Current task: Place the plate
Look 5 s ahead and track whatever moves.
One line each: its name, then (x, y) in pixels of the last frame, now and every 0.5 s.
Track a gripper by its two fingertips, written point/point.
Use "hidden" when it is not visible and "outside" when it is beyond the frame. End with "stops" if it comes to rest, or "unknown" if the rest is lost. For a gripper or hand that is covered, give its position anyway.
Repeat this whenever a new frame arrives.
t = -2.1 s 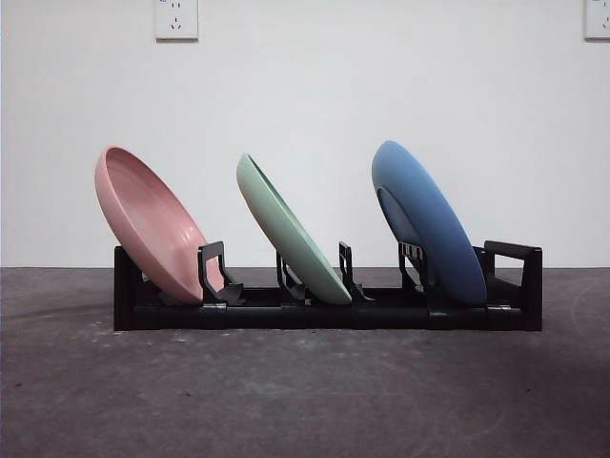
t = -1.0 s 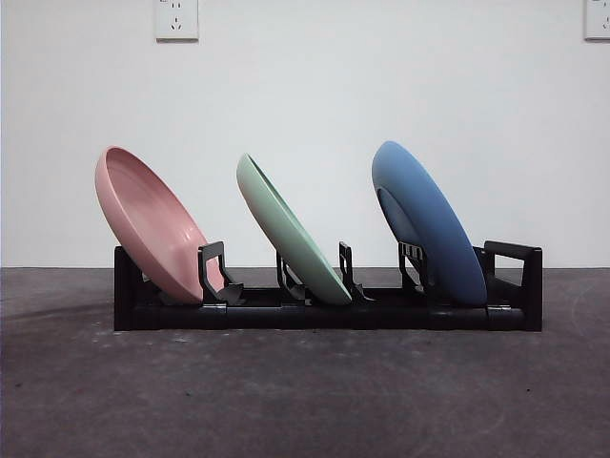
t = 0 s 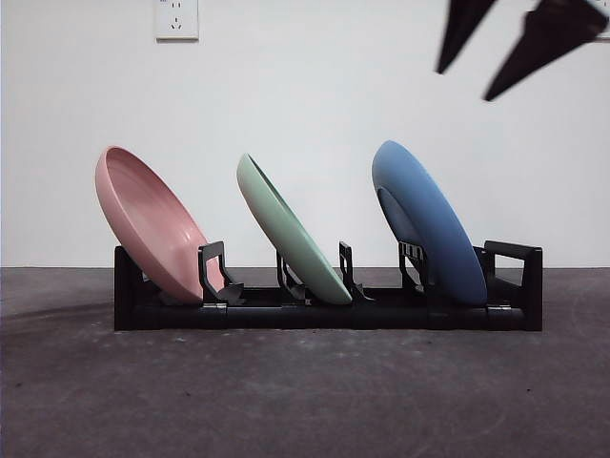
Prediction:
blue plate: (429, 223) (429, 224) (427, 222) (412, 125) (409, 34) (388, 125) (333, 301) (310, 340) (294, 367) (292, 371) (292, 371)
right gripper: (438, 73)/(486, 100) (376, 123)/(409, 138) (374, 159)/(385, 159) (372, 136)/(379, 134) outside outside (254, 320)/(264, 308) (249, 382)/(261, 363) (217, 447)/(256, 400) (249, 293)/(297, 259) (384, 104)/(421, 109)

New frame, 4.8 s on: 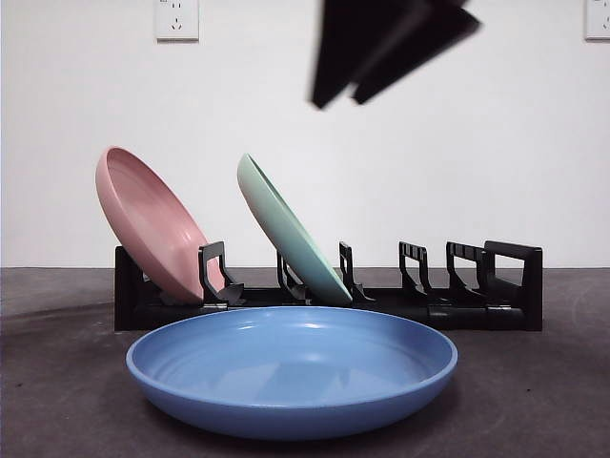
pink plate: (159, 225) (159, 225) (159, 225) (159, 225) (157, 224) (151, 211) (133, 178) (104, 116) (76, 81) (64, 112) (102, 159)
left gripper: outside outside outside (96, 136)/(149, 135) (106, 157)/(129, 157) (103, 145)/(110, 146) (87, 110)/(94, 112) (52, 49)/(59, 51) outside outside outside
right gripper: (317, 107)/(358, 103) (464, 101)/(496, 116) (482, 105)/(516, 121) (494, 108)/(529, 126) (496, 110)/(532, 128) (498, 113)/(534, 129) (501, 114)/(538, 131) (501, 114)/(538, 131) (501, 114)/(538, 131) (503, 116)/(539, 132) (505, 118)/(541, 134)

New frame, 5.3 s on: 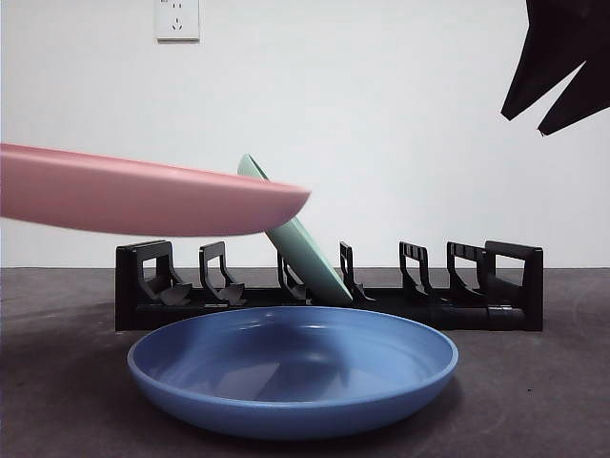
pink plate: (139, 190) (205, 276) (275, 333) (287, 351) stops
green plate: (292, 231) (292, 231) (292, 231) (292, 231) (292, 231) (292, 231) (292, 231) (292, 231) (290, 232) (295, 169) (288, 77)
left gripper: outside (67, 243)/(82, 238) (132, 291)/(146, 286) (126, 310)/(151, 299) (52, 189)/(117, 167) outside outside outside outside outside outside
right gripper: (506, 119)/(542, 135) (506, 119)/(542, 135) (506, 119)/(542, 135) (499, 118)/(535, 134) (488, 118)/(525, 135) (402, 111)/(442, 136) (246, 119)/(287, 140) (233, 161)/(275, 179) (234, 177)/(244, 175) (243, 106)/(252, 103) outside

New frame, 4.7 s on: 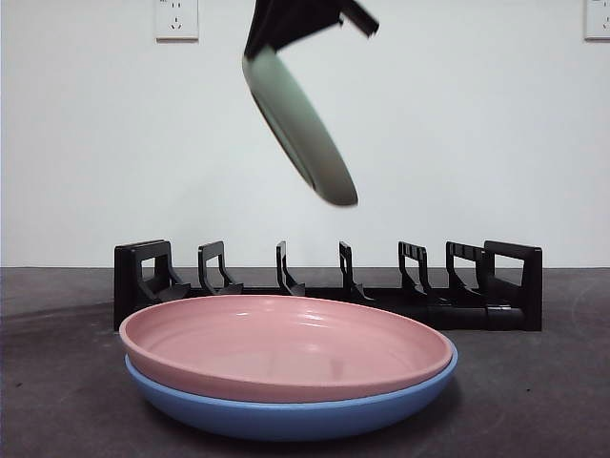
green plate: (298, 128) (281, 47) (257, 104) (258, 176) (256, 311) (279, 330) (290, 338) stops
left gripper: outside outside outside outside outside outside outside (0, 46)/(7, 27) (0, 67)/(15, 48) outside outside
right gripper: (248, 59)/(257, 56) outside outside (194, 164)/(209, 146) (215, 351)/(229, 331) (239, 388)/(253, 363) (191, 300)/(243, 259) (312, 132)/(380, 111) (512, 88)/(559, 95) (570, 104)/(608, 112) (570, 103)/(608, 112)

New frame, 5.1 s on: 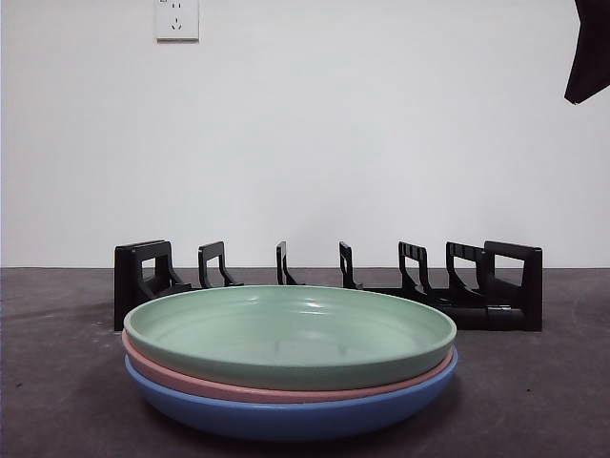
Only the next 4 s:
right gripper: (570, 103)/(608, 112) (569, 102)/(608, 111) (584, 73)/(608, 82) outside outside outside outside outside outside

